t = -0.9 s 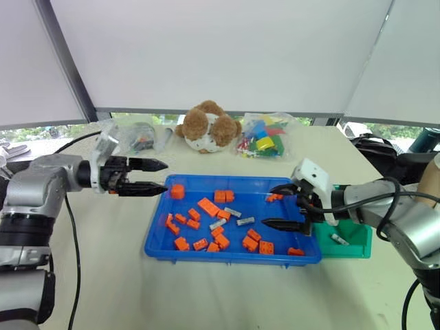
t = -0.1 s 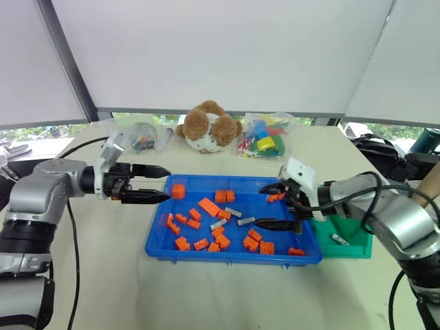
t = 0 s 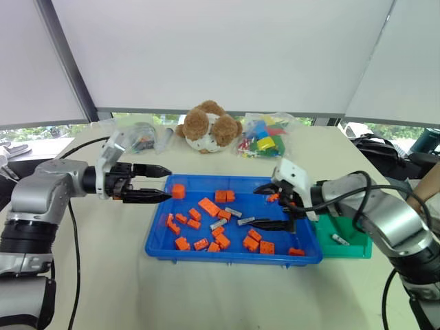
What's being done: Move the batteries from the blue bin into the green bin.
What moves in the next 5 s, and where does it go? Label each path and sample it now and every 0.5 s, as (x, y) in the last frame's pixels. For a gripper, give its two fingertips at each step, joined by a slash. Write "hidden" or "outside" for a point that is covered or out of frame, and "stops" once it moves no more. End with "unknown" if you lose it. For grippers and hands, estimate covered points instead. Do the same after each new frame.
silver battery: (218, 224) (218, 224) (218, 224) (217, 224) (216, 223) (216, 224) (214, 224) (213, 224) (293, 188) (323, 211) (325, 219)
left gripper: (172, 173)/(172, 197) (174, 171)/(174, 195) (174, 172)/(176, 196) (174, 173)/(176, 197) (175, 173)/(177, 197) (176, 173)/(178, 197) (175, 173)/(177, 198) (175, 174)/(177, 198) (170, 182)/(169, 210) (175, 185)/(173, 213) (177, 184)/(175, 211)
right gripper: (253, 192)/(247, 223) (223, 197)/(219, 219) (217, 204)/(213, 225) (218, 210)/(214, 227) (223, 212)/(218, 228) (223, 212)/(218, 230) (219, 216)/(217, 228) (215, 220)/(215, 226) (296, 188)/(295, 193) (339, 194)/(328, 205) (275, 186)/(260, 204)

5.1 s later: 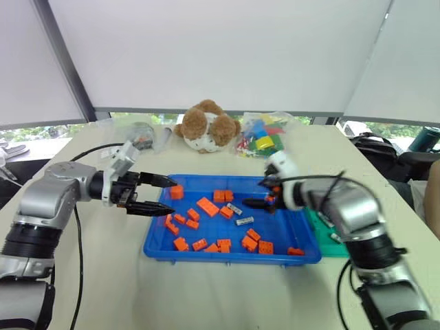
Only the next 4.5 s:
silver battery: (235, 209) (252, 198) (272, 184) (293, 171) (330, 219) hidden hidden hidden hidden (340, 230)
silver battery: (245, 221) (247, 222) (249, 224) (251, 225) (251, 225) (251, 225) (251, 225) (282, 227) (314, 230) (340, 231)
right gripper: (258, 184)/(242, 202) (261, 185)/(249, 198) (276, 178)/(271, 187) (292, 171)/(294, 175) (331, 182)/(314, 202) (299, 188)/(282, 213) (250, 208)/(242, 235) (279, 199)/(267, 226) (307, 190)/(293, 216) (333, 181)/(313, 206)

